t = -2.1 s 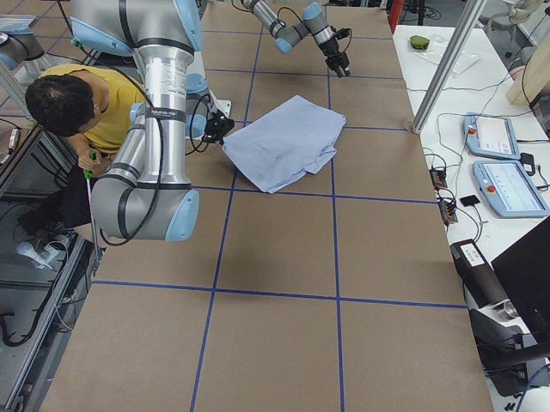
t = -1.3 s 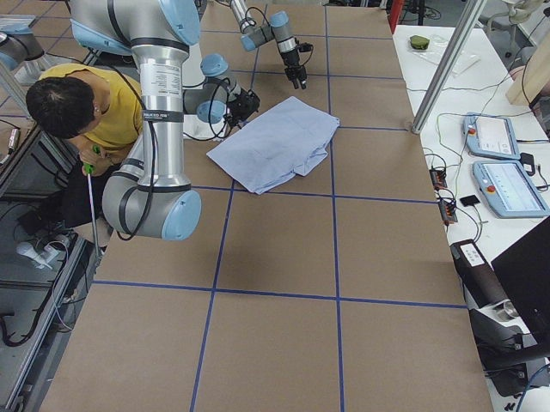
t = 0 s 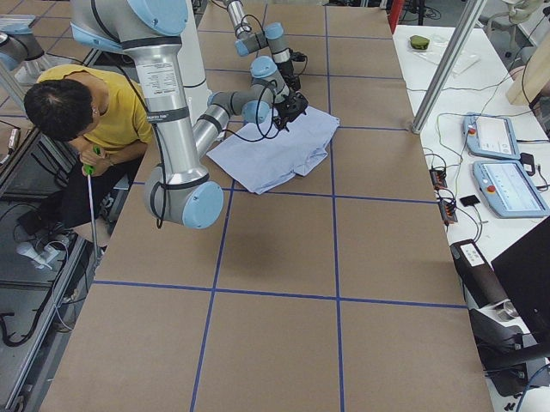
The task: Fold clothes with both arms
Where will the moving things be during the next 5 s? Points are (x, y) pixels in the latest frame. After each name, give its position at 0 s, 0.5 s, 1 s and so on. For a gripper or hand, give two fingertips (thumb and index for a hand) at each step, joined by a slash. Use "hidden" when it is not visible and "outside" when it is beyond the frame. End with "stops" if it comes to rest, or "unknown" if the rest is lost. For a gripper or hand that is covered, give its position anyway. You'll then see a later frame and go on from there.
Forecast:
light blue shirt: (277, 144) (277, 144) (277, 144) (278, 143) (280, 142) (297, 134) (314, 125) (321, 122) stops
hand on the right: (88, 167)/(85, 174) (88, 168)/(85, 174) (89, 173)/(87, 181) (89, 179)/(89, 189) (89, 185)/(90, 197) stops
robot's left gripper: (291, 97)/(298, 99) (289, 97)/(295, 99) (285, 101)/(291, 102) (288, 102)/(288, 102) (298, 97)/(298, 97) (344, 92)/(344, 92) (369, 88)/(373, 89) (360, 80)/(367, 81) (358, 78)/(365, 79) stops
robot's right gripper: (304, 115)/(289, 130) (305, 118)/(289, 133) (305, 120)/(290, 135) (306, 123)/(290, 138) (306, 125)/(290, 139) (306, 127)/(291, 141) (302, 123)/(287, 137) (283, 119)/(268, 132) (268, 121)/(253, 132) (270, 123)/(255, 132) (271, 125)/(257, 133)

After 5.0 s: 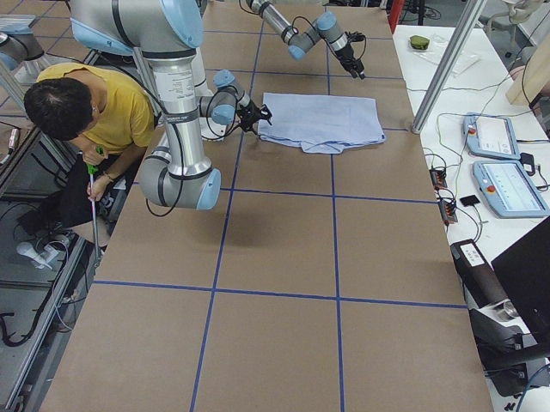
hand on the left: (105, 154)/(99, 161) (106, 156)/(99, 163) (100, 158)/(94, 166) (97, 159)/(91, 167) (96, 159)/(90, 167) (97, 159)/(90, 167) (97, 159)/(90, 167) (97, 159)/(90, 167) (96, 159)/(90, 167) (95, 159)/(89, 167) (90, 159)/(84, 168)
robot's left gripper: (356, 78)/(363, 79) (356, 78)/(363, 79) (356, 77)/(363, 78) (344, 73)/(351, 73) (328, 72)/(335, 70) (326, 72)/(334, 70) (325, 74)/(332, 72) (324, 74)/(332, 72) (324, 74)/(332, 72) (323, 76)/(330, 74) (299, 86)/(306, 84)
robot's right gripper: (271, 125)/(257, 133) (271, 124)/(257, 133) (271, 125)/(257, 133) (271, 125)/(259, 133) (271, 127)/(261, 133) (270, 125)/(256, 133) (270, 126)/(256, 134) (272, 127)/(258, 135) (273, 128)/(260, 135) (269, 129)/(269, 129) (265, 127)/(264, 127)

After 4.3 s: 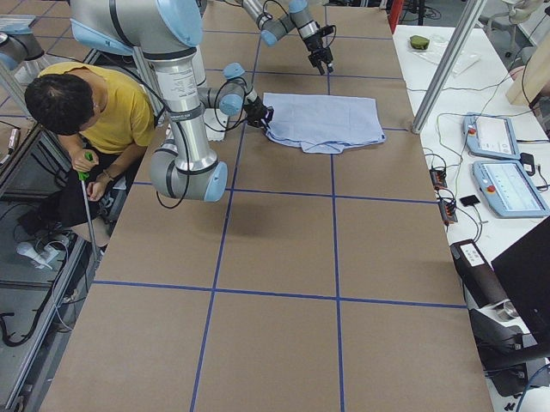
light blue shirt: (321, 122) (320, 122) (318, 123) (317, 124) (317, 124) (317, 124) (311, 123) (296, 122) (284, 120) (280, 119) (285, 119)
green-handled reacher stick: (88, 204) (85, 204) (82, 204) (78, 201) (78, 193) (90, 199) (97, 199) (100, 189) (106, 182) (111, 182) (107, 188)
hand on the left: (96, 159)/(90, 167) (91, 159)/(86, 167) (86, 159)/(81, 168) (75, 155)/(70, 164) (59, 148)/(54, 156) (72, 166)/(67, 173) (82, 171)/(76, 177) (86, 160)/(80, 166) (94, 149)/(90, 156) (107, 140)/(103, 148) (116, 137)/(111, 144)
hand on the right: (88, 190)/(89, 201) (90, 190)/(91, 200) (91, 190)/(92, 200) (93, 190)/(94, 199) (92, 190)/(94, 198) (91, 190)/(94, 198) (93, 185)/(95, 193) (97, 174)/(99, 182) (102, 168)/(105, 176) (106, 167)/(109, 174) (104, 163)/(107, 172)
robot's left gripper: (324, 75)/(331, 73) (311, 82)/(319, 80) (277, 87)/(285, 85) (260, 95)/(267, 94) (257, 98)/(264, 99) (261, 99)/(265, 99) (260, 95)/(260, 95) (245, 86)/(245, 86) (230, 72)/(230, 72) (234, 65)/(234, 65) (257, 67)/(257, 67)
robot's right gripper: (270, 129)/(267, 131) (266, 128)/(266, 128) (263, 126)/(262, 126) (261, 127)/(260, 127) (261, 126)/(260, 126) (261, 126)/(260, 127) (260, 128)/(259, 129) (241, 124)/(240, 124) (229, 114)/(228, 114) (246, 109)/(245, 109) (277, 105)/(277, 105)

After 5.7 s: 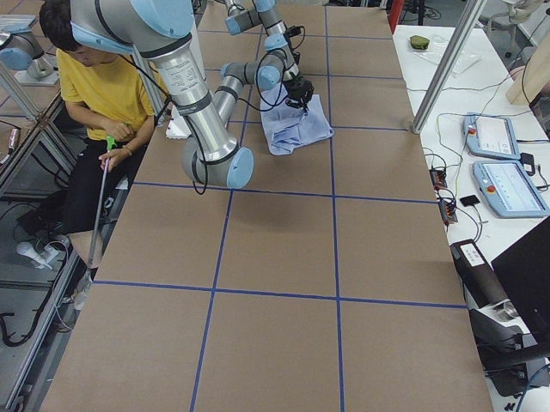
light blue shirt: (293, 119) (299, 119) (305, 119) (309, 118) stops
green-handled reacher stick: (101, 197) (92, 194) (83, 191) (76, 189) stops
robot's left gripper: (296, 77)/(296, 77) (317, 87)/(317, 87) (325, 90)/(326, 90) (328, 84)/(336, 83) (333, 75)/(340, 76) (333, 50)/(333, 56) (333, 21)/(327, 28) outside/(326, 7) outside/(327, 2) stops
robot's right gripper: (307, 112)/(307, 112) (323, 116)/(322, 117) (342, 118)/(339, 120) (363, 107)/(347, 118) (367, 126)/(352, 139) (369, 166)/(361, 185) (360, 225)/(363, 250) (354, 248)/(361, 276) (347, 257)/(353, 285) (347, 256)/(354, 285) (340, 261)/(347, 289)

